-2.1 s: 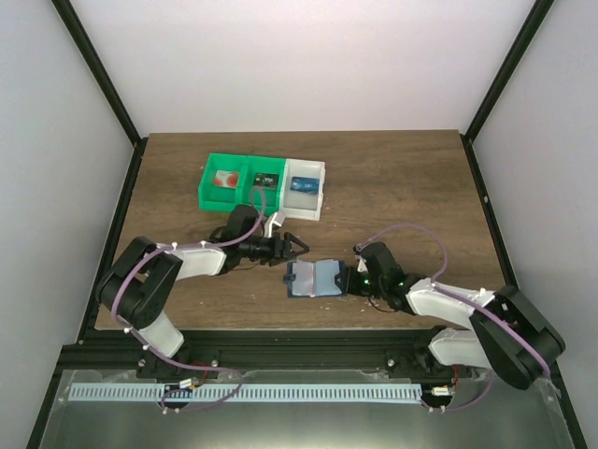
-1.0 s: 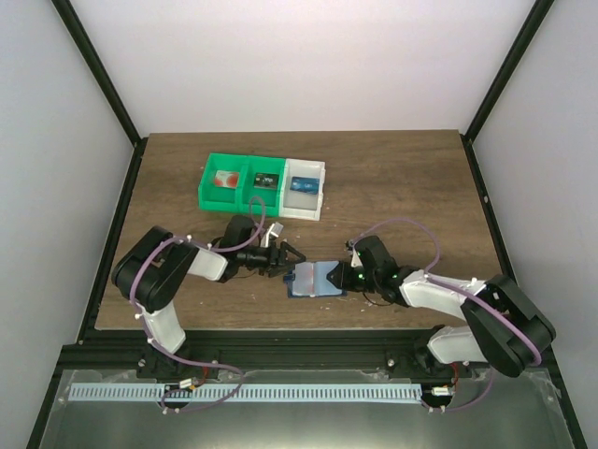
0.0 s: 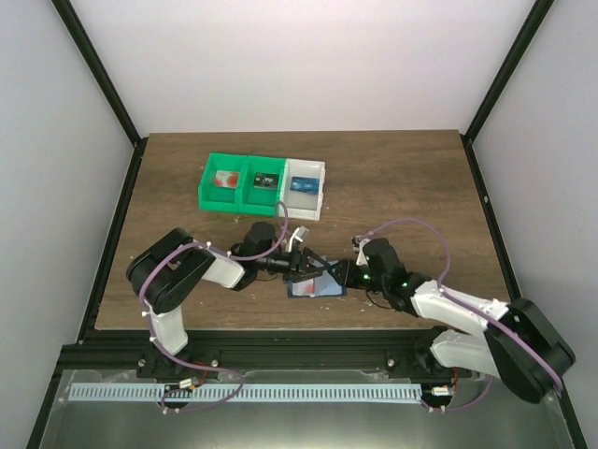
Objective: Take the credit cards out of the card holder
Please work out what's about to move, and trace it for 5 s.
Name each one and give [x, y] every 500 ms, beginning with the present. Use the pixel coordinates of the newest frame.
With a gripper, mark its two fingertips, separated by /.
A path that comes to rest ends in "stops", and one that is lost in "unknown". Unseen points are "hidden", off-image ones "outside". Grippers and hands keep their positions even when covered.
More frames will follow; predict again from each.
robot's left gripper: [324, 270]/[331, 265] [302, 255]/[311, 250] [293, 264]/[305, 260] [297, 264]/[308, 259] [302, 264]/[311, 259] [306, 265]/[316, 260] [311, 262]/[313, 261] [311, 264]/[312, 263] stops
robot's right gripper: [330, 268]/[336, 269] [327, 265]/[334, 266] [324, 280]/[329, 281] [324, 279]/[329, 279] [324, 279]/[329, 279] [321, 274]/[327, 274] [317, 273]/[323, 273] [313, 275]/[322, 276] [312, 276]/[322, 277] [317, 279]/[323, 279] [321, 279]/[323, 279]

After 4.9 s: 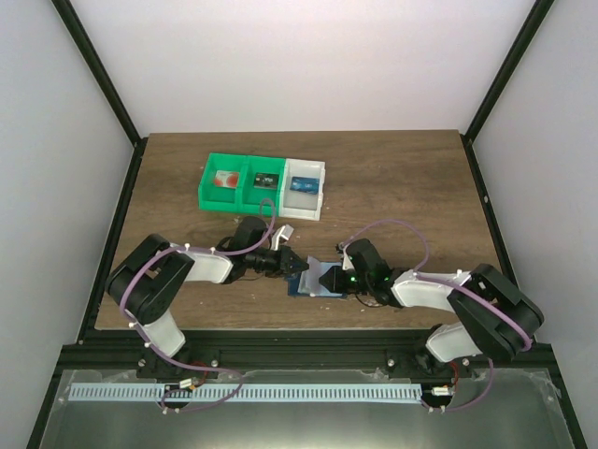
robot's left gripper: [309, 265]/[310, 265] [301, 257]/[304, 256] [300, 257]/[306, 256] [300, 261]/[308, 259] [300, 265]/[308, 262] [300, 265]/[307, 262] [299, 271]/[306, 268] [293, 269]/[301, 267] [298, 272]/[300, 272] [306, 270]/[306, 270] [321, 267]/[321, 267]
robot's right gripper: [321, 279]/[323, 279] [322, 279]/[324, 280] [316, 276]/[322, 277] [317, 280]/[318, 280] [318, 281]/[318, 281] [318, 280]/[318, 280] [319, 280]/[319, 280] [319, 280]/[319, 280] [319, 279]/[319, 279] [319, 278]/[322, 278] [328, 268]/[336, 269]

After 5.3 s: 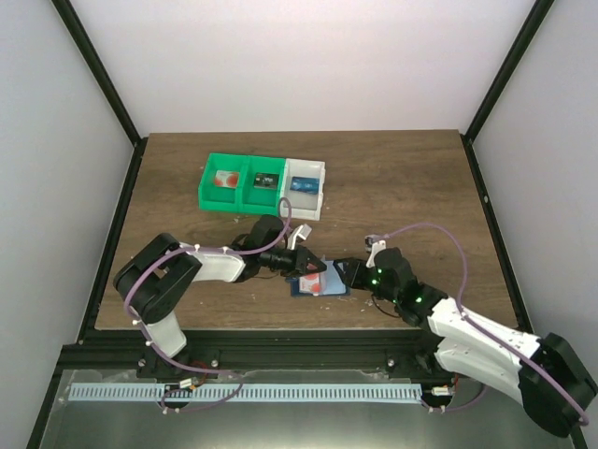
robot's left gripper: [326, 267]/[328, 267] [323, 264]/[327, 263] [304, 267]/[305, 267] [300, 275]/[301, 275] stops
robot's right gripper: [335, 261]/[345, 263] [335, 262]/[345, 263] [322, 272]/[330, 272] [314, 277]/[320, 278] [315, 276]/[322, 277] [315, 274]/[320, 275] [315, 273]/[318, 274] [316, 273]/[320, 275] [318, 273]/[318, 273] [323, 273]/[323, 273] [328, 271]/[328, 271]

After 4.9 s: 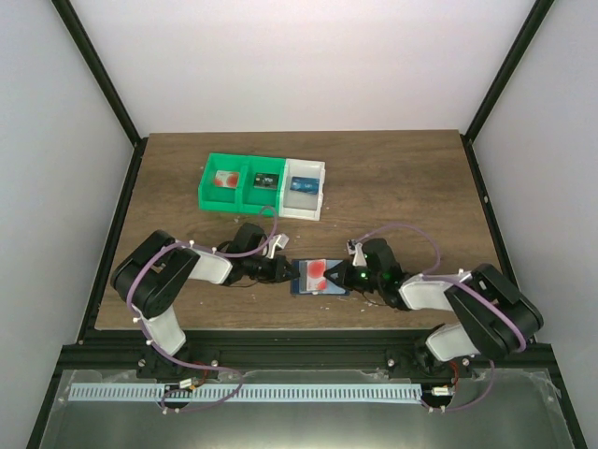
red and white credit card: [317, 275] [329, 261] [330, 247] [324, 234] [320, 235] [315, 245] [311, 261] [309, 270] [308, 263] [307, 250] [307, 240]
robot's left gripper: [300, 273]/[300, 273] [299, 271]/[303, 270] [304, 247]/[310, 245] [309, 244]/[312, 240] [314, 237]/[314, 237] [304, 252]/[304, 252] [301, 265]/[301, 265] [299, 272]/[299, 272] [297, 260]/[299, 262] [289, 244]/[292, 243] [288, 235]/[289, 232]
robot's right gripper: [326, 272]/[326, 272] [339, 259]/[339, 259] [340, 246]/[340, 246] [335, 234]/[335, 234] [330, 236]/[331, 237] [330, 234]/[338, 232] [318, 242]/[326, 237] [315, 257]/[317, 255] [315, 257]/[315, 257] [320, 227]/[320, 227] [324, 219]/[324, 219]

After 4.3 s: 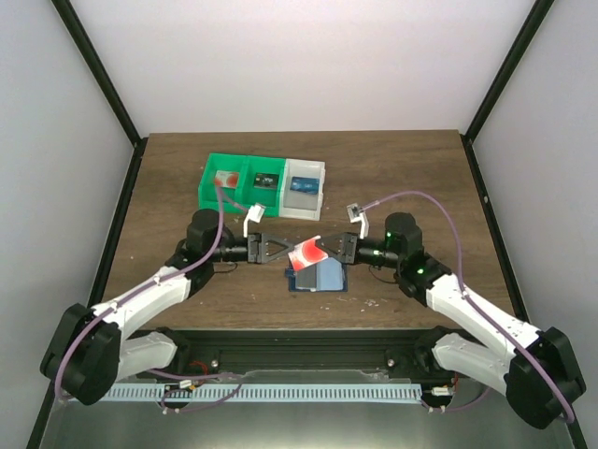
red and white credit card: [307, 254] [307, 243] [307, 233] [306, 224] [299, 222] [275, 207] [240, 174] [221, 159] [220, 168] [222, 172] [225, 173]
robot's left gripper: [292, 246]/[295, 246] [287, 239]/[289, 236] [292, 235]/[293, 232] [295, 233]/[295, 233] [288, 228]/[288, 228] [266, 216]/[266, 216] [223, 186]/[223, 186] [209, 153]/[209, 153] [211, 171]/[211, 171] [214, 174]/[214, 174] [214, 166]/[215, 165]
robot's right gripper: [318, 240]/[318, 240] [324, 219]/[324, 219] [324, 217]/[324, 217] [322, 218]/[322, 218] [320, 223]/[327, 233] [320, 241]/[336, 242] [322, 249]/[339, 249] [327, 249]/[344, 246] [328, 249]/[346, 247] [331, 245]/[349, 246] [331, 244]/[350, 247]

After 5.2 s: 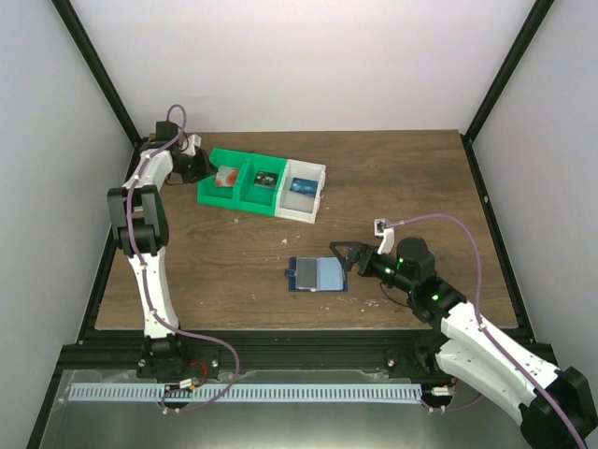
robot's left gripper: [213, 168]/[215, 167] [217, 165]/[228, 160] [227, 191]/[237, 186] [262, 229]/[271, 227] [276, 246]/[283, 243] [286, 253]/[292, 250] [294, 260]/[299, 257] [295, 262]/[300, 259] [303, 260]/[305, 258] [307, 262]/[310, 260] [317, 264]/[320, 262]
robot's right gripper: [332, 244]/[351, 246] [331, 248]/[353, 254] [328, 259]/[344, 263] [319, 265]/[327, 267] [307, 268]/[314, 269] [311, 272]/[316, 272] [313, 272]/[315, 272] [313, 272]/[315, 272] [312, 272]/[315, 273] [312, 269]/[317, 270] [325, 263]/[330, 263]

